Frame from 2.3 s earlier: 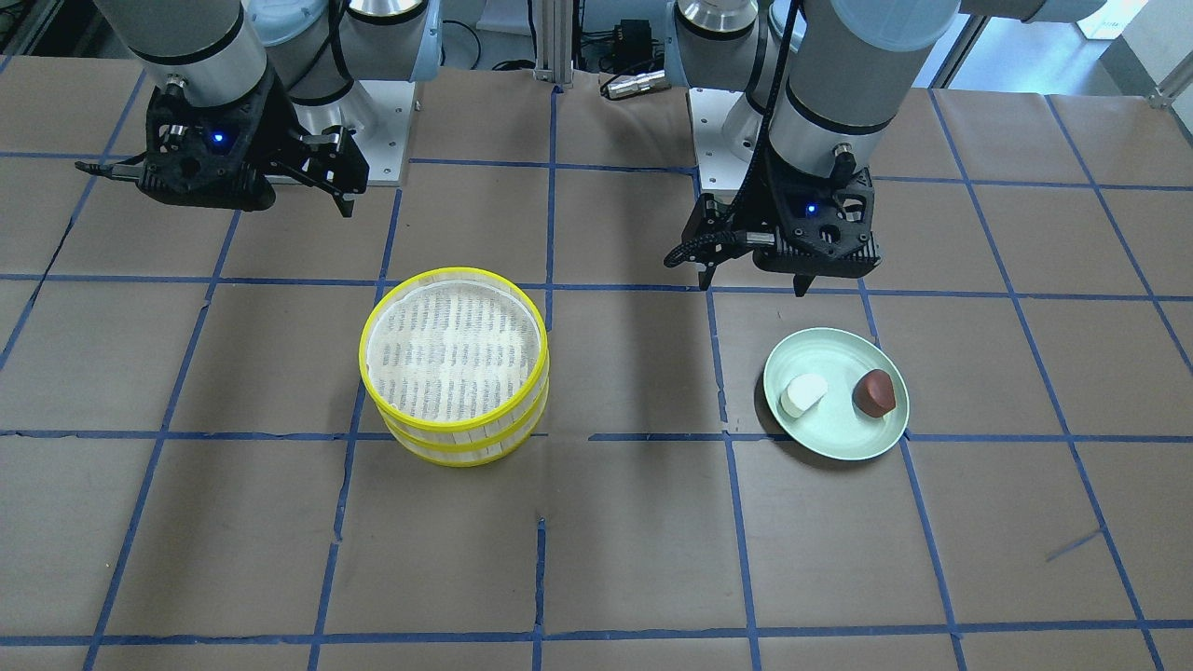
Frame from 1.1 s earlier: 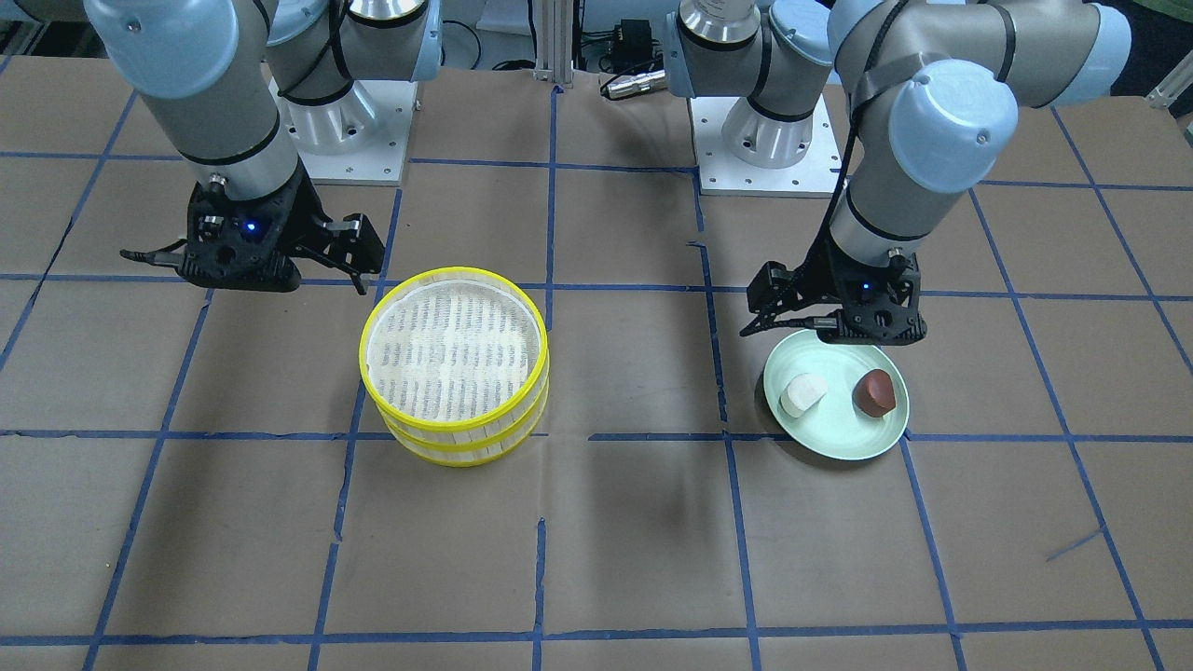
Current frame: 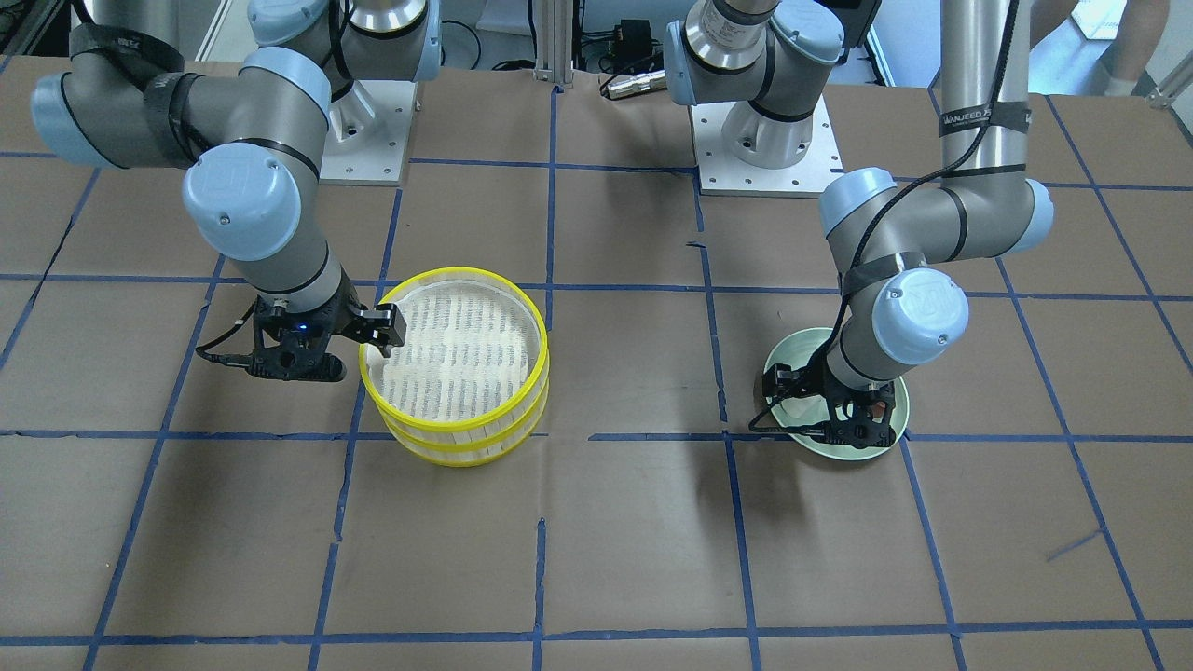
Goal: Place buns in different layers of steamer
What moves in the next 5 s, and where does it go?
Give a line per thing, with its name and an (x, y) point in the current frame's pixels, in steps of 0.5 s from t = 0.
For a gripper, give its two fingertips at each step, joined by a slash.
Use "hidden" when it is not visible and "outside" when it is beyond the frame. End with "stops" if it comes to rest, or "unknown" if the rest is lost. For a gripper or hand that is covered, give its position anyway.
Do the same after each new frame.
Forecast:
yellow-rimmed steamer layer: (455, 356) (441, 353) (427, 350) (403, 343) (316, 317) (291, 308) (292, 306) (293, 304) (315, 312) (357, 327) (403, 343)
white bun: hidden hidden hidden hidden (582, 373) (550, 384) (505, 401) (461, 417) (442, 419) (445, 417) hidden
robot's left gripper: (829, 409)/(772, 405) (808, 410)/(781, 408) (804, 409)/(796, 408) (776, 402)/(767, 402) (623, 382)/(616, 381) (493, 370)/(487, 369) (493, 389)/(441, 384) (506, 390)/(441, 384) (533, 392)/(467, 389) (715, 425)/(650, 430) (854, 408)/(794, 408)
robot's right gripper: (378, 354)/(312, 349) (363, 357)/(333, 354) (342, 350)/(336, 350) (309, 332)/(302, 331) (203, 302)/(195, 301) (179, 291)/(170, 290) (183, 291)/(175, 290) (185, 291)/(177, 290) (192, 293)/(184, 292) (286, 325)/(279, 324) (345, 345)/(339, 344)

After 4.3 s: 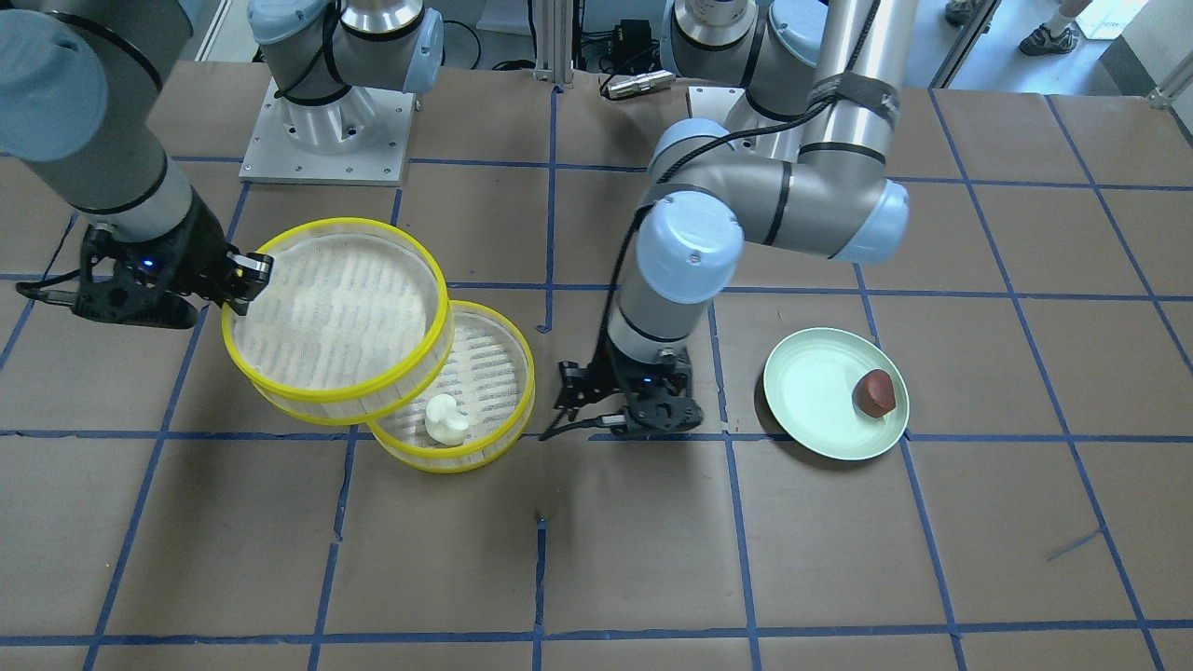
yellow-rimmed steamer layer: (337, 321) (383, 336) (429, 352) (442, 356) stops
brown bun: (874, 391) (874, 391) (874, 391) (874, 391) (874, 391) (874, 391) (874, 391) (807, 389) (713, 386) (589, 365) (506, 336)
robot's left gripper: (631, 412)/(566, 417) (810, 421)/(747, 422) (882, 398)/(824, 399) (865, 397)/(841, 398) (855, 398)/(851, 398) (859, 398)/(855, 398) (861, 398)/(858, 398) (863, 401)/(860, 402) (774, 391)/(770, 391) (570, 345)/(567, 345) (489, 314)/(475, 312)
robot's right gripper: (234, 305)/(227, 305) (335, 341)/(329, 341) (349, 346)/(343, 345) (351, 348)/(344, 347) (346, 350)/(339, 349) (346, 356)/(338, 355) (347, 353)/(339, 352) (353, 352)/(332, 349) (357, 340)/(287, 330) (343, 318)/(261, 305) (333, 285)/(245, 272)

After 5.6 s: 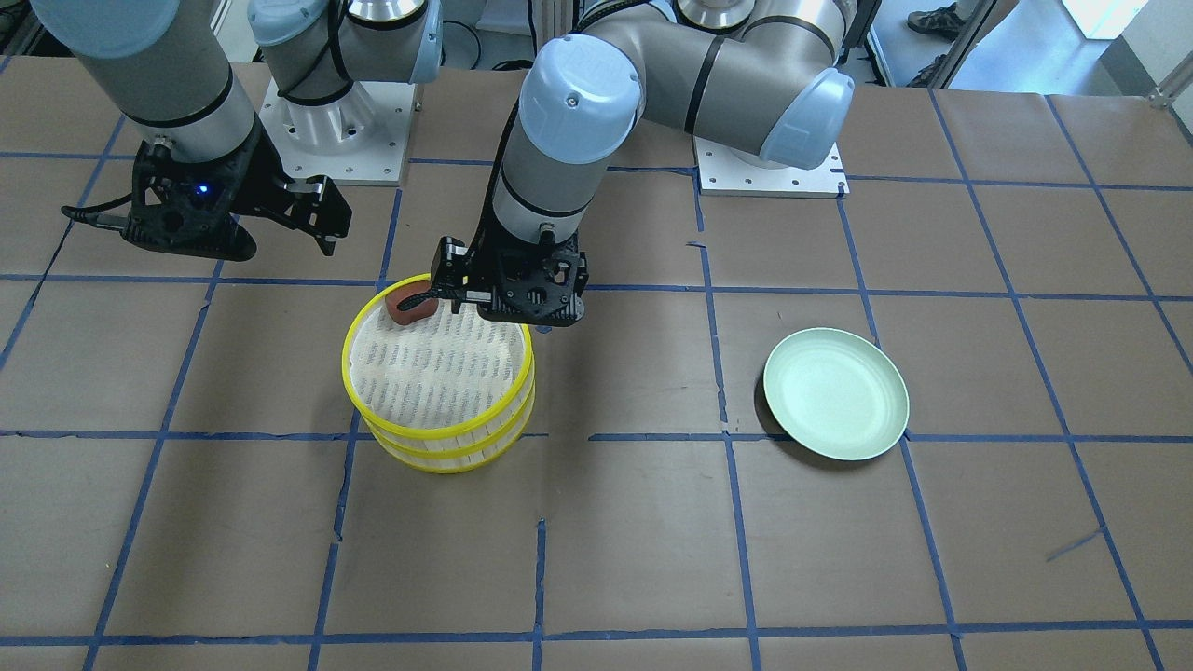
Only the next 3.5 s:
robot's left gripper: (531, 317)/(465, 310) (702, 278)/(618, 276) (856, 244)/(771, 235) (861, 263)/(777, 262) (837, 270)/(754, 272) stops
robot's right gripper: (327, 248)/(237, 236) (329, 224)/(236, 218) stops

